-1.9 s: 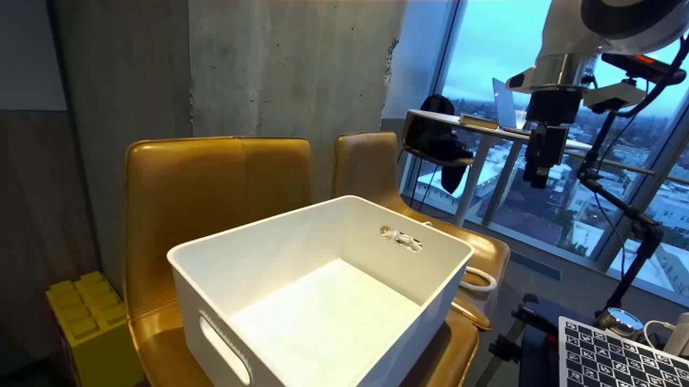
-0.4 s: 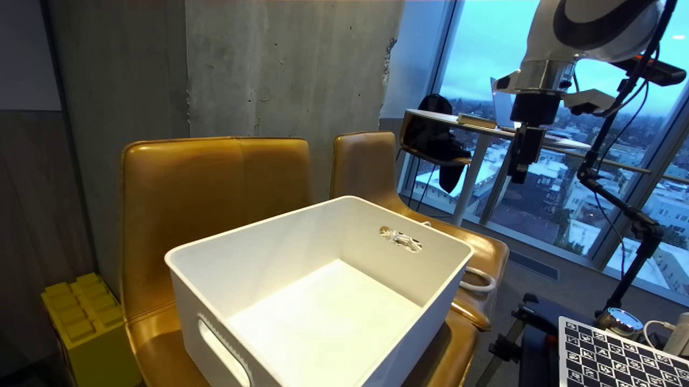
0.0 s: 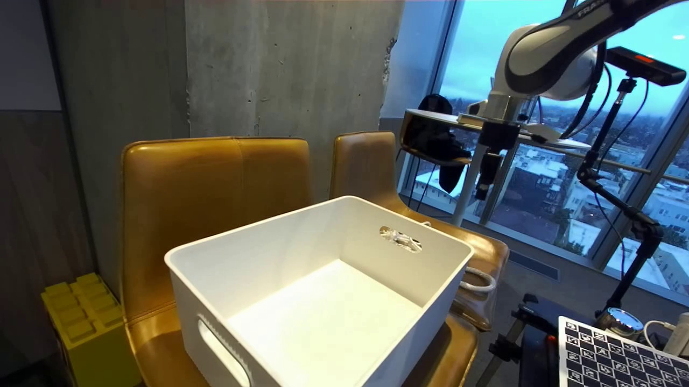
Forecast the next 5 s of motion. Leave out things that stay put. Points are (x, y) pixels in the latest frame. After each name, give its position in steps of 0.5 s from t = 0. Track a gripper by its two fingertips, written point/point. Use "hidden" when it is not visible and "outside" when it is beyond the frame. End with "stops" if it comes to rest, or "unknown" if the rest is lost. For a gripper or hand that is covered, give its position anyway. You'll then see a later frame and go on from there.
short thin frayed white rope: hidden hidden hidden hidden hidden hidden hidden (418, 237) (438, 169) (410, 164) (382, 159)
gripper: (482, 189)/(482, 198) (438, 214)/(432, 227) (425, 235)/(410, 247) (430, 253)/(408, 264) (443, 249)/(423, 264) (443, 259)/(428, 270) (437, 264)/(433, 267) (436, 230)/(436, 231) (457, 158)/(456, 159) (445, 80)/(445, 80) (410, 133)/(410, 134)

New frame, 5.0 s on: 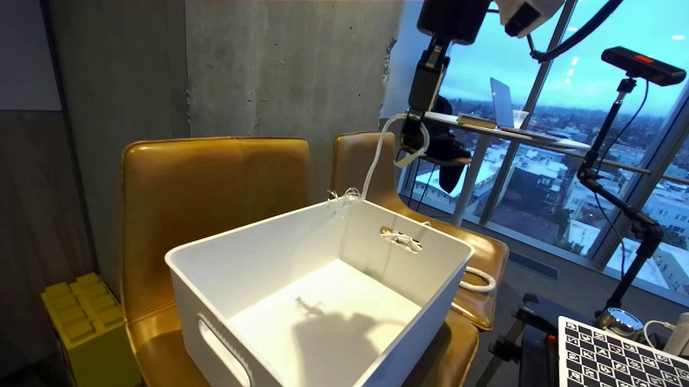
short thin frayed white rope: (382, 159) (354, 286) (344, 328) stops
medium-thick white rope: (458, 275) (458, 275) (458, 275) (458, 275) (458, 275) (458, 275) (458, 278) (450, 243) (442, 202) (433, 162) (419, 152)
gripper: (410, 133)/(410, 134) (421, 164)/(419, 172) (466, 185)/(469, 199) (485, 231)/(494, 250) (487, 267)/(496, 289) (486, 288)/(493, 310) (488, 299)/(492, 310) (484, 294)/(484, 295) (457, 211)/(457, 211) (443, 116)/(443, 116) (430, 5)/(430, 5)

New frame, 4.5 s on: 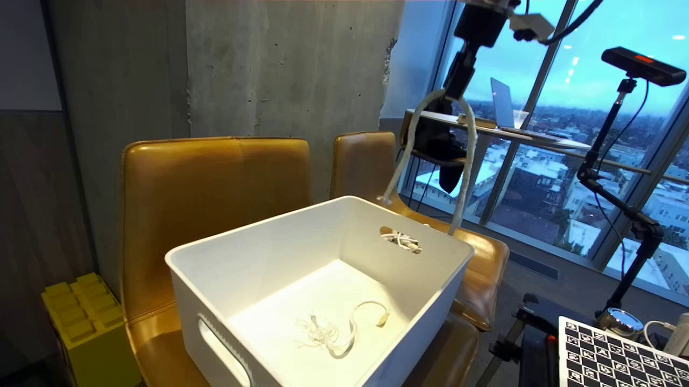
medium-thick white rope: (433, 159) (418, 151) (404, 144) (385, 185) (375, 288) stops
gripper: (442, 110)/(442, 110) outside outside (415, 84)/(417, 86) (440, 126)/(446, 136) (468, 169)/(476, 182) (458, 200)/(465, 216) (439, 231)/(444, 249) (431, 252)/(434, 271) (427, 261)/(429, 271) (424, 264)/(424, 265)

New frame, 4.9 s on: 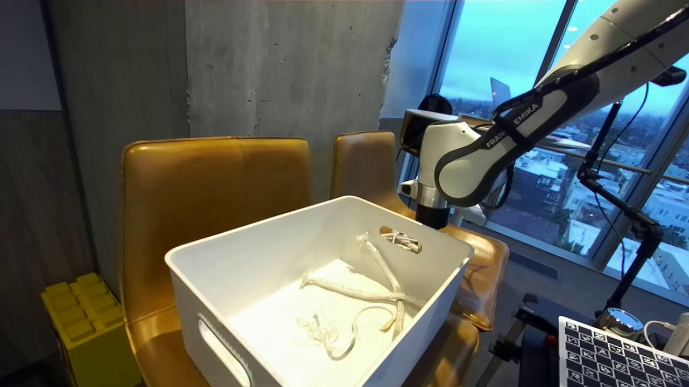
long thin white rope: (418, 249) (405, 220) (392, 191) (384, 152) (348, 139) (293, 192) (319, 236) (345, 280) (349, 308) (344, 321) (344, 321)
gripper: (425, 266)/(425, 266) (415, 231)/(415, 231) (409, 148)/(409, 148) (397, 53)/(397, 54) outside (378, 29)/(378, 30) (416, 135)/(416, 136) (393, 167)/(394, 168) (387, 180)/(391, 193) (414, 172)/(424, 189) (427, 193)/(442, 209)

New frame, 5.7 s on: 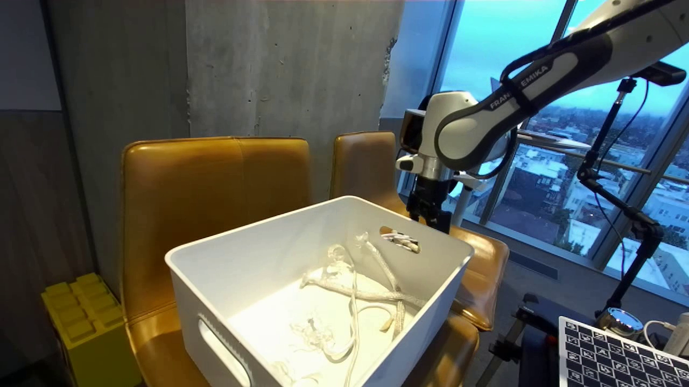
thick braided cream rope: (411, 249) (411, 249) (411, 249) (415, 237) (413, 213) (405, 170) (390, 134) (377, 108) (359, 115) (327, 167) (371, 226)
gripper: (414, 230)/(431, 247) (407, 252)/(425, 270) (408, 256)/(415, 264) (413, 247)/(415, 250) (418, 177)/(420, 180) (423, 110)/(425, 113) (401, 84)/(404, 88) (378, 51)/(383, 56) (360, 12)/(366, 18) outside (407, 119)/(413, 124)

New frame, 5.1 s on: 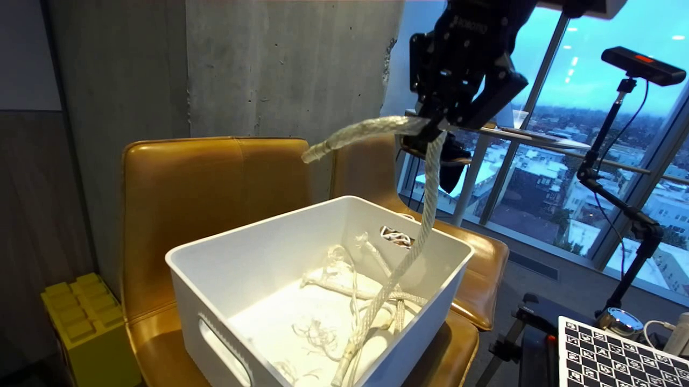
thick braided cream rope: (388, 242) (383, 295) (370, 320) stops
looped white cord: (399, 235) (399, 235) (399, 235) (399, 235) (399, 235) (399, 235) (399, 235) (400, 237) (400, 238) (422, 252) (431, 255)
gripper: (416, 138)/(423, 143) (420, 159)/(432, 168) (431, 164)/(459, 185) (452, 175)/(476, 194) (434, 186)/(452, 202) (409, 201)/(422, 217) (395, 215)/(406, 231) (392, 233)/(403, 249) (397, 242)/(402, 250) (413, 252)/(413, 252) (426, 225)/(426, 225)

